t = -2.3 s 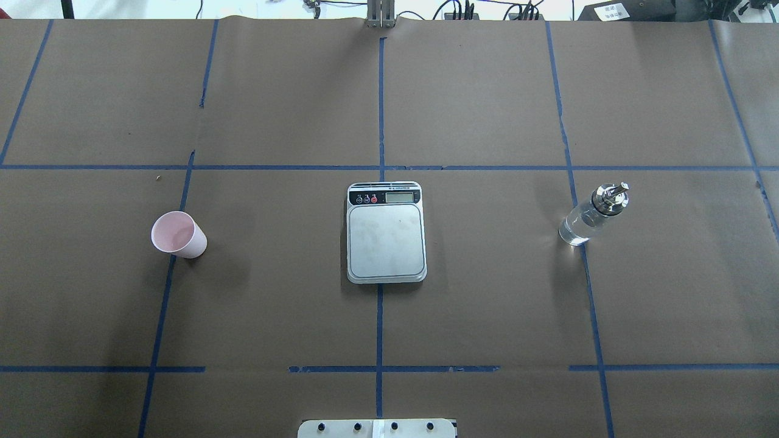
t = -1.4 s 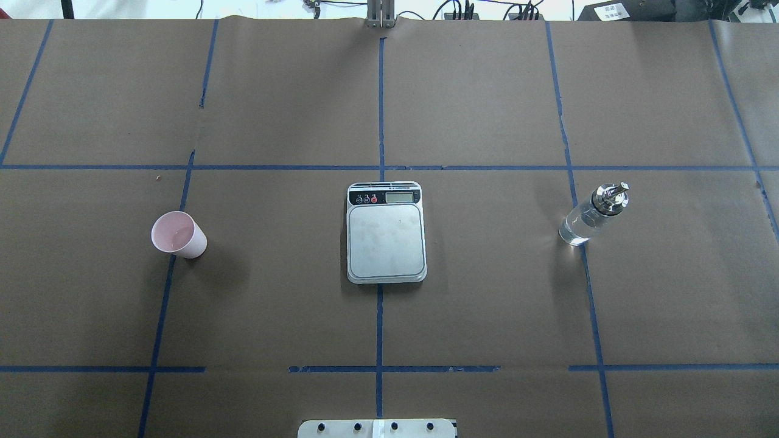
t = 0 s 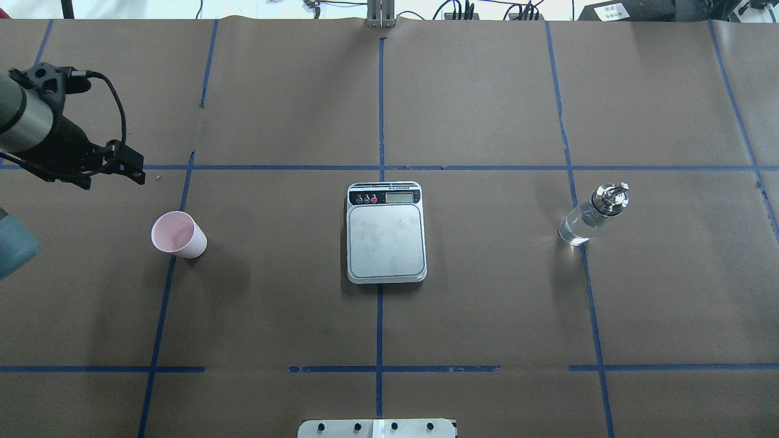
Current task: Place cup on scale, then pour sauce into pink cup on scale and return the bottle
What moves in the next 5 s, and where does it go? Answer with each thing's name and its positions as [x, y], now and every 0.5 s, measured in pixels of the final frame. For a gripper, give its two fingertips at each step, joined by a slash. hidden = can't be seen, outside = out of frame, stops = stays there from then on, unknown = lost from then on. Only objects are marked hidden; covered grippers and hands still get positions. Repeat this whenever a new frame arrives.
pink cup: [179, 235] [179, 235] [179, 235] [179, 235] [179, 235] [178, 233] [194, 216] [257, 189] [348, 201] [385, 212] [383, 218]
robot's left gripper: [90, 183]/[141, 179] [110, 209]/[160, 202] [123, 231]/[172, 221] [130, 240]/[176, 232] [140, 242]/[173, 236] [157, 240]/[164, 239] [161, 221]/[163, 220] [231, 192]/[232, 192] [325, 209]/[326, 208] [368, 220]/[369, 220] [368, 225]/[370, 225]

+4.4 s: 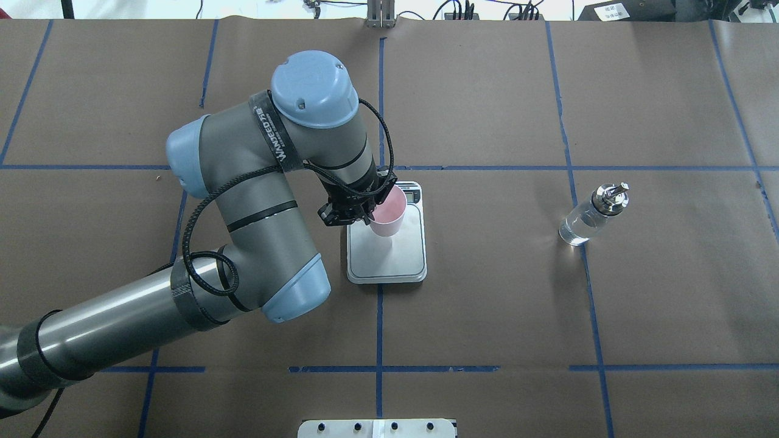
robot's left gripper: [365, 218]/[366, 218] [369, 224]/[370, 223] [364, 229]/[366, 228] [347, 237]/[384, 214] [313, 224]/[363, 197] [270, 213]/[324, 188] [200, 194]/[257, 176] [119, 165]/[181, 152] [54, 144]/[121, 140] outside/[20, 139] outside
robot's right gripper: outside outside outside outside outside outside [701, 185]/[761, 198] [606, 236]/[667, 240] [607, 265]/[662, 267] [610, 245]/[664, 246] [601, 245]/[650, 244]

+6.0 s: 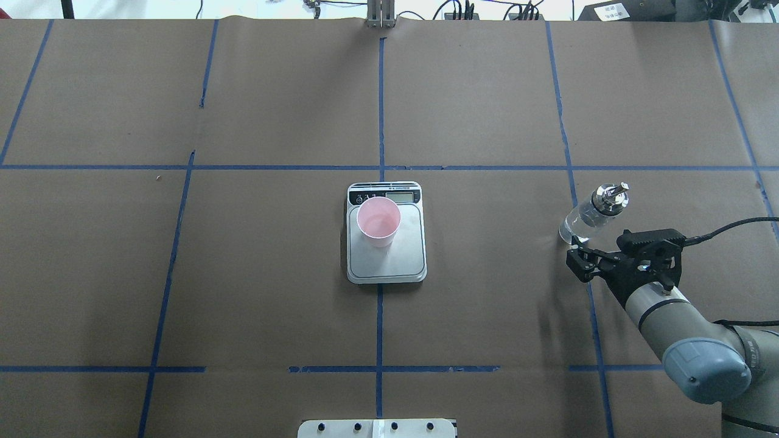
clear glass bottle with metal spout: [592, 215] [592, 215] [592, 215] [592, 215] [590, 211] [584, 182] [574, 126] [527, 119] [478, 162] [474, 174] [477, 180]
robot's right gripper: [574, 239]/[622, 233] [567, 239]/[613, 233] [569, 230]/[616, 224] [562, 217]/[609, 211] [564, 209]/[610, 204] [572, 180]/[605, 176] [571, 128]/[610, 120] [504, 119]/[545, 106] [464, 167]/[499, 148] [464, 174]/[495, 154] [469, 178]/[495, 157]

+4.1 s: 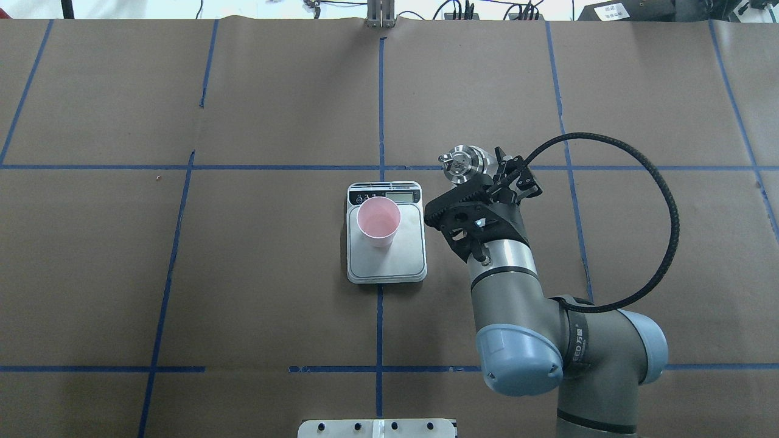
clear glass bottle with metal spout: [472, 170] [474, 175] [480, 182] [477, 184] [474, 180] [476, 171] [475, 165] [472, 160] [472, 154] [469, 150] [463, 154]
robot's right gripper: [462, 172]/[497, 152] [465, 174]/[496, 154] [469, 180]/[494, 160] [467, 186]/[485, 166] [465, 176]/[477, 156] [471, 165]/[478, 144] [469, 163]/[472, 143] [468, 160]/[467, 140] [471, 152]/[464, 132] [466, 146]/[460, 126] [461, 150]/[461, 129]

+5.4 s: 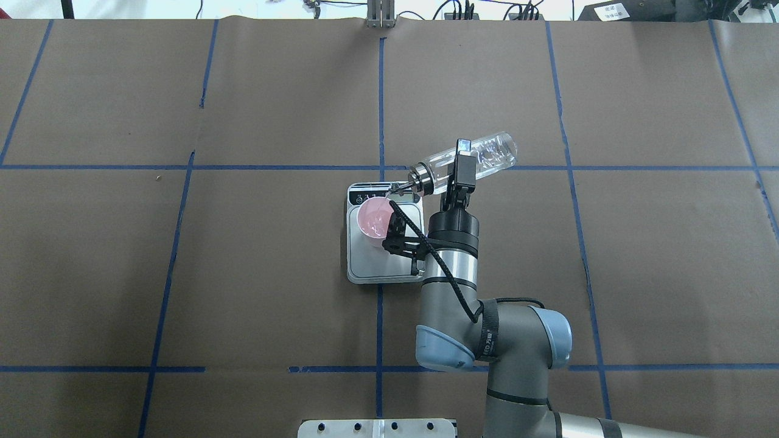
clear glass bottle with metal spout: [460, 164] [451, 168] [450, 172] [478, 175] [531, 155] [564, 157] [589, 163] [596, 175] [598, 182] [599, 189] [598, 194]
robot's right gripper: [454, 162]/[463, 141] [440, 169]/[458, 148] [435, 167]/[464, 147] [455, 168]/[492, 158] [506, 147]/[542, 146] [557, 146]/[590, 152] [571, 150]/[604, 156] [579, 162]/[611, 169] [580, 171]/[612, 178] [581, 179]/[614, 186] [581, 183]/[613, 190]

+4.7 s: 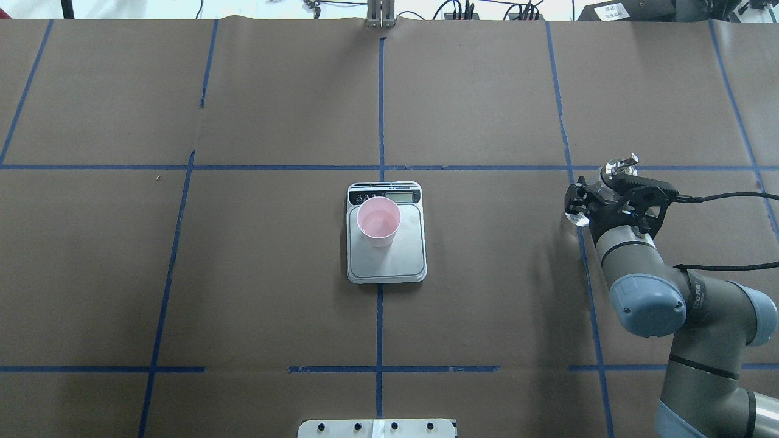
robot's right gripper: [581, 181]/[613, 188] [580, 185]/[612, 191] [580, 187]/[612, 193] [579, 188]/[612, 194] [577, 189]/[613, 196] [572, 191]/[618, 200] [568, 204]/[615, 213] [570, 241]/[620, 249] [570, 287]/[626, 297] [584, 305]/[649, 316] [617, 249]/[688, 248]

